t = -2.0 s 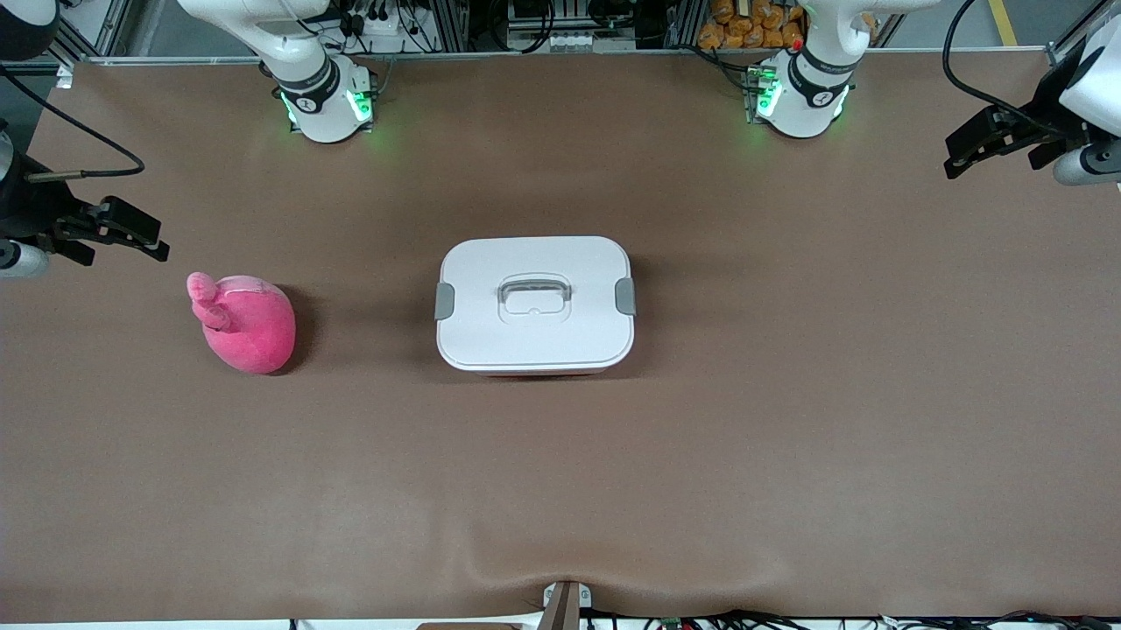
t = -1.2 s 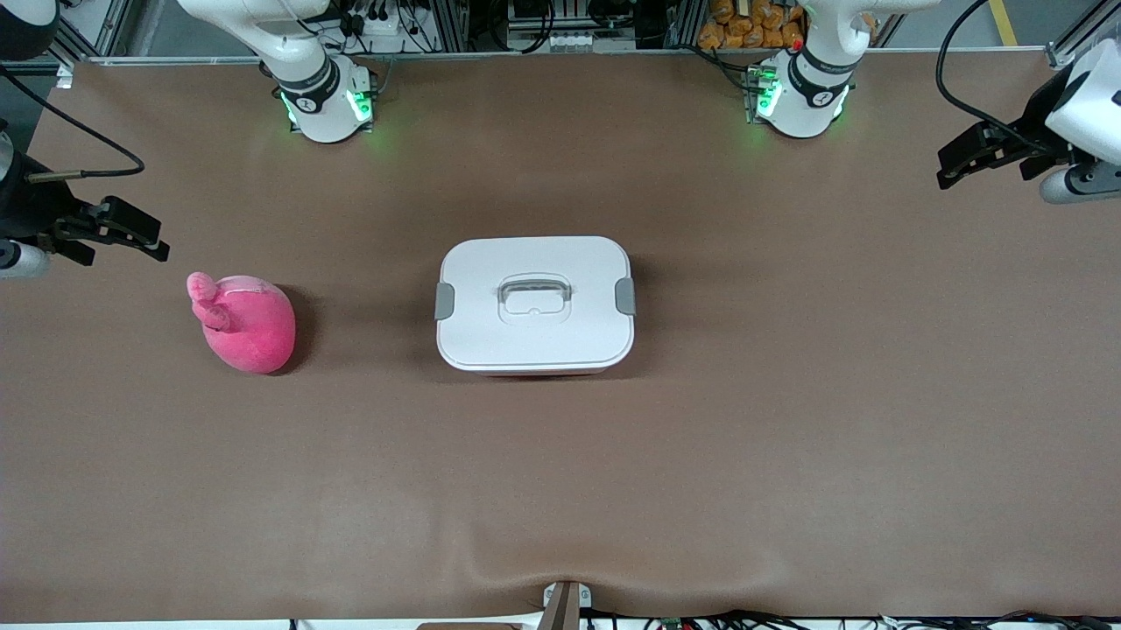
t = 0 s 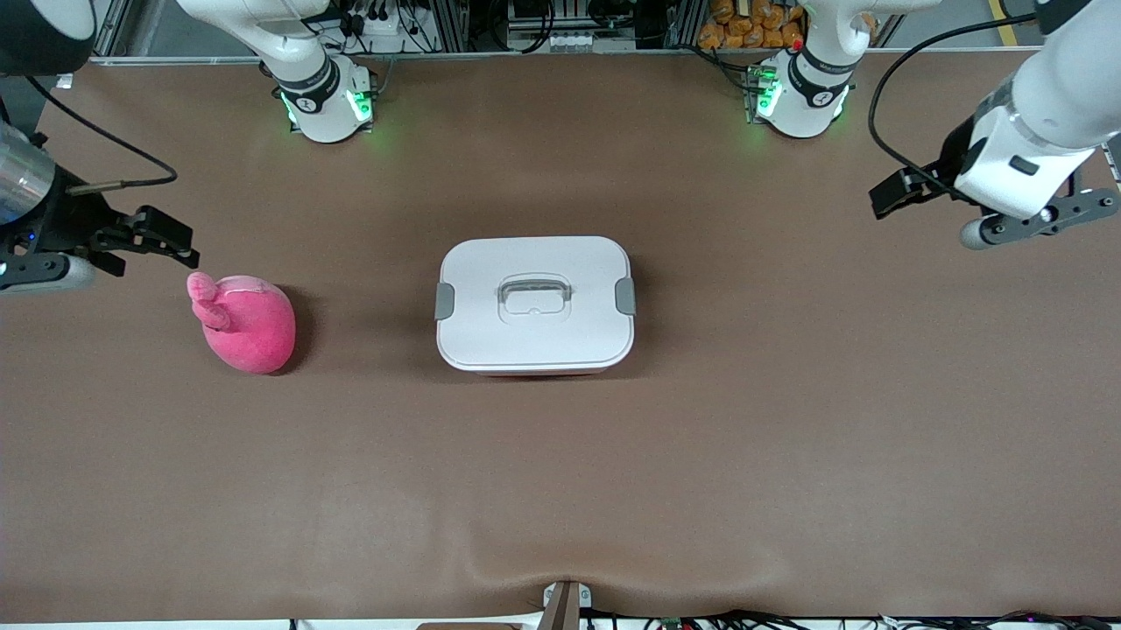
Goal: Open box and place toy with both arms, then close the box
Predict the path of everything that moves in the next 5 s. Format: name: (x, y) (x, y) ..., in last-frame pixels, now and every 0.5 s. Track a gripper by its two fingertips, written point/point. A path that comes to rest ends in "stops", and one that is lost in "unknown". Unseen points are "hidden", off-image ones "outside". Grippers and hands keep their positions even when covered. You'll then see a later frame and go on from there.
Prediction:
robot's left gripper: (878, 212)/(947, 194) (811, 235)/(872, 208) (713, 250)/(762, 212) (628, 267)/(662, 222) (596, 280)/(613, 232) (567, 281)/(572, 238) (540, 282)/(541, 251) (535, 282)/(534, 257) (534, 289)/(533, 266) (532, 290)/(532, 272) (531, 289)/(532, 280)
robot's right gripper: (125, 269)/(193, 262) (130, 263)/(202, 252) (94, 251)/(165, 248) (82, 232)/(149, 233) (52, 215)/(120, 218) (66, 236)/(134, 235) (113, 273)/(178, 267) (119, 299)/(182, 280) (126, 327)/(182, 297) (157, 333)/(206, 302) (178, 333)/(222, 299)

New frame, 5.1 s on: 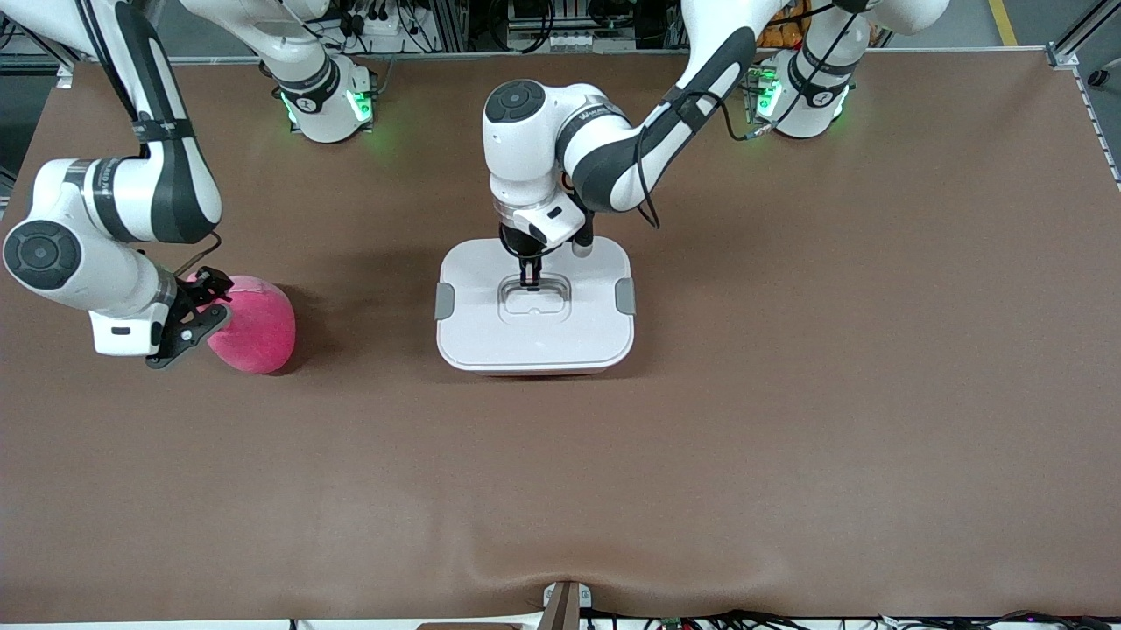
white lid with grey handle: (534, 303) (534, 301) (534, 301) (532, 302) (532, 302) (550, 310) (620, 326) (697, 337) (762, 347) (794, 352) (807, 352)
pink plush toy: (245, 322) (246, 322) (246, 323) (238, 331) (239, 332) (219, 339) (246, 322) (330, 309) (396, 302) (442, 294) (461, 292)
robot's left gripper: (531, 289)/(531, 281) (530, 288)/(530, 285) (530, 288)/(530, 285) (530, 289)/(530, 285) (527, 289)/(527, 286) (543, 296)/(543, 292) (604, 319)/(605, 315) (709, 332)/(709, 328) (767, 344)/(766, 340) (797, 348)/(797, 344) (815, 350)/(815, 346)
robot's right gripper: (178, 333)/(222, 298) (187, 330)/(222, 300) (203, 319)/(219, 304) (197, 309)/(202, 304) (197, 315)/(201, 310) (181, 315)/(185, 309) (187, 302)/(192, 297) (326, 277)/(331, 273) (376, 263)/(382, 259) (419, 254)/(425, 252) (442, 253)/(448, 251)

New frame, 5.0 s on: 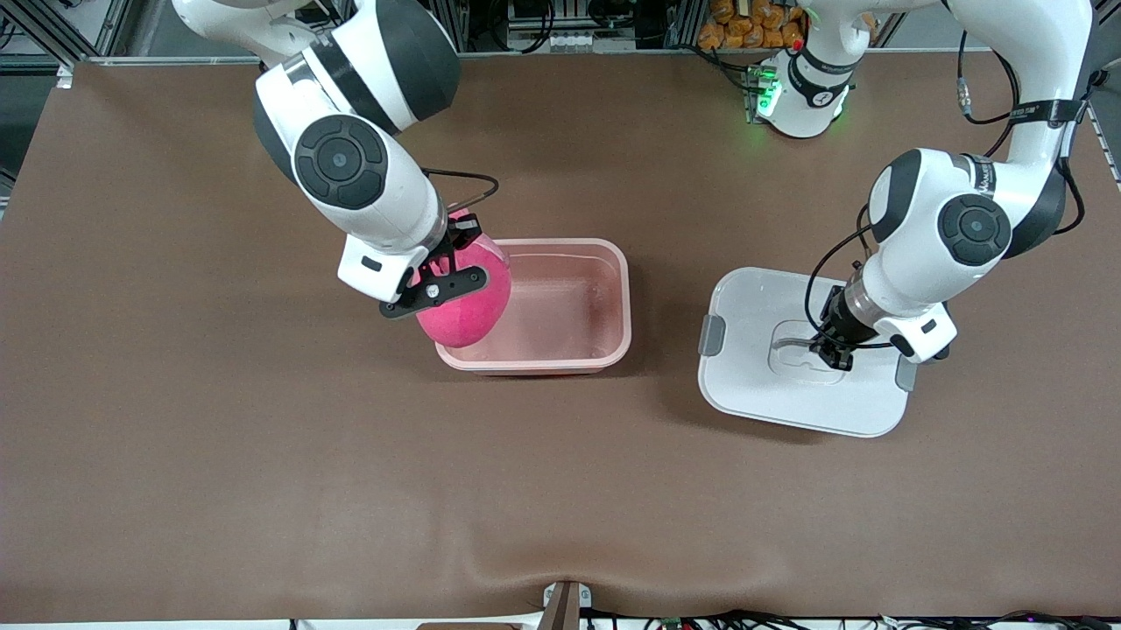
white lid with grey handle: (807, 352) (813, 352) (825, 355) (813, 353) (813, 352) (819, 349) (825, 346) (829, 342) (830, 336) (826, 332) (809, 321)
pink plush toy: (462, 292) (481, 297) (493, 294) (495, 301) (499, 310) (513, 314) (530, 317) (541, 317) (546, 313) (542, 313) (558, 311)
robot's left gripper: (815, 350)/(815, 346) (820, 351)/(820, 347) (835, 354)/(836, 350) (822, 348)/(822, 344) (823, 347)/(823, 343) (825, 346)/(825, 342) (841, 345)/(841, 341) (840, 344)/(840, 340) (844, 334)/(844, 330) (845, 335)/(845, 330) (825, 322)/(825, 317)
robot's right gripper: (442, 254)/(449, 252) (455, 263)/(462, 261) (471, 257)/(477, 255) (473, 265)/(479, 262) (480, 278)/(485, 276) (498, 299)/(504, 297) (539, 306)/(544, 303) (567, 315)/(572, 313) (575, 313)/(585, 309) (555, 321)/(598, 305) (489, 315)/(545, 299)

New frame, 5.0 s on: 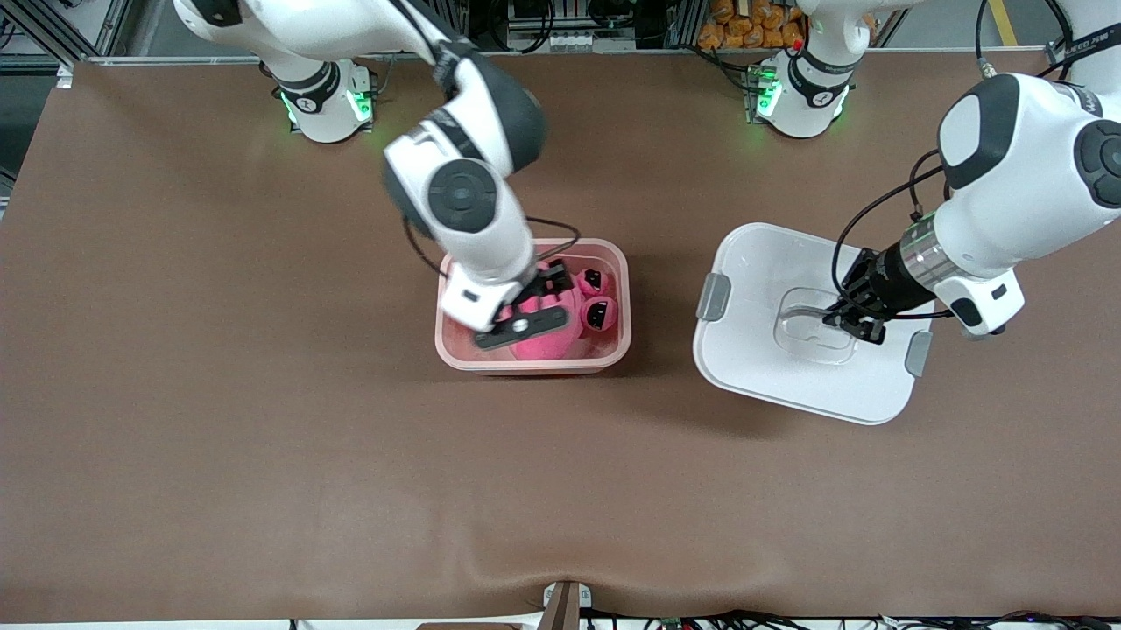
white lid with grey handle: (815, 322) (741, 302) (653, 289) (610, 291) (579, 296) (549, 302) (536, 304) stops
robot's left gripper: (828, 322)/(828, 318) (756, 300)/(756, 296) (650, 279)/(650, 275) (589, 268)/(589, 264) (553, 283)/(553, 280) (541, 290)/(541, 287) (532, 291)/(532, 288) stops
robot's right gripper: (498, 313)/(553, 297) (317, 328)/(381, 326) (149, 294)/(213, 296) (74, 218)/(144, 215) (39, 188)/(111, 184) (49, 186)/(120, 182) (59, 207)/(129, 204) (58, 208)/(128, 205) (54, 208)/(125, 206) (66, 208)/(135, 205) (69, 221)/(137, 218)

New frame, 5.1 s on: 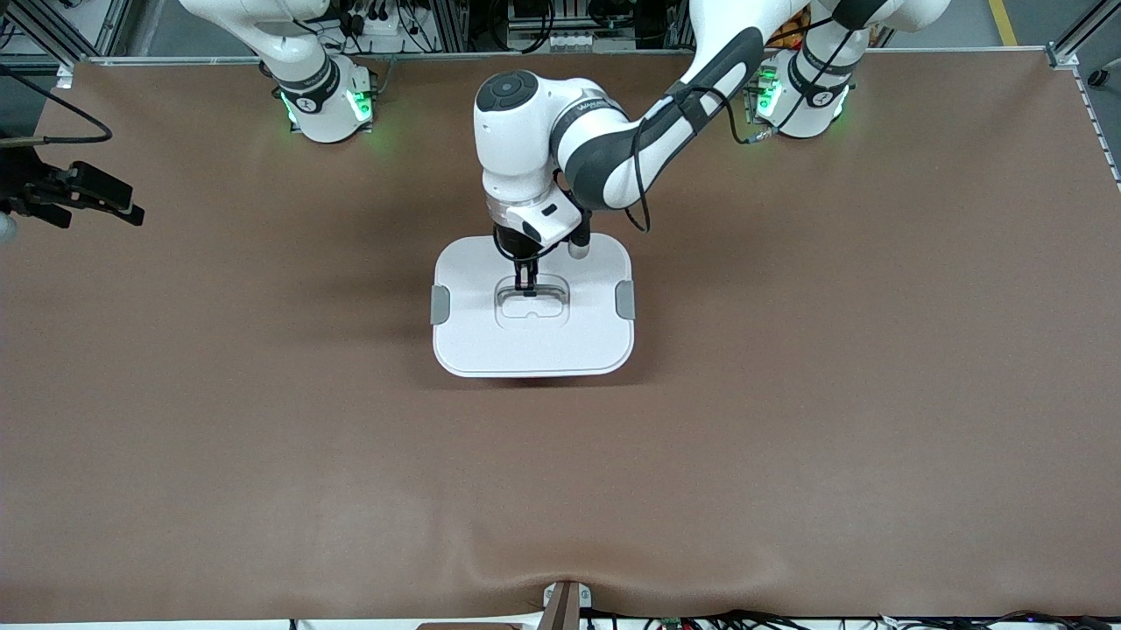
robot's right gripper: (71, 221)/(139, 219) (73, 212)/(141, 209) (75, 204)/(143, 201) (92, 203)/(161, 197) (93, 187)/(162, 181) stops

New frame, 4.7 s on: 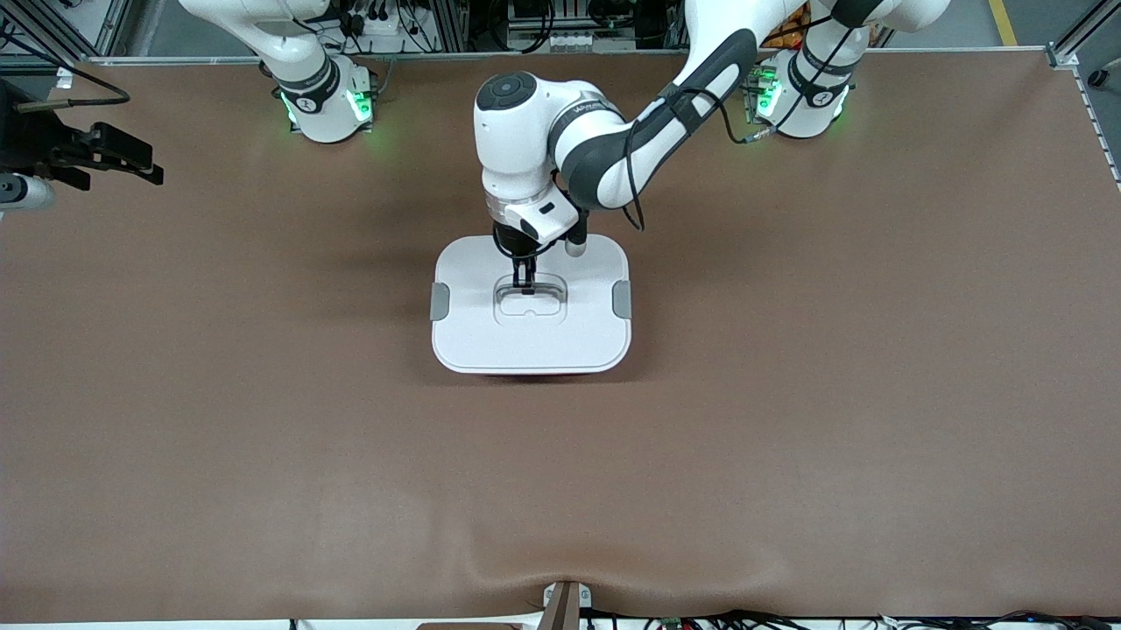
robot's right gripper: (91, 182)/(159, 177) (92, 183)/(159, 177) (92, 183)/(160, 178) (90, 189)/(158, 183) (74, 196)/(145, 191) (56, 186)/(128, 182) (50, 189)/(122, 185) (55, 190)/(126, 186) (56, 198)/(127, 194) (56, 213)/(128, 206) (48, 211)/(121, 206)

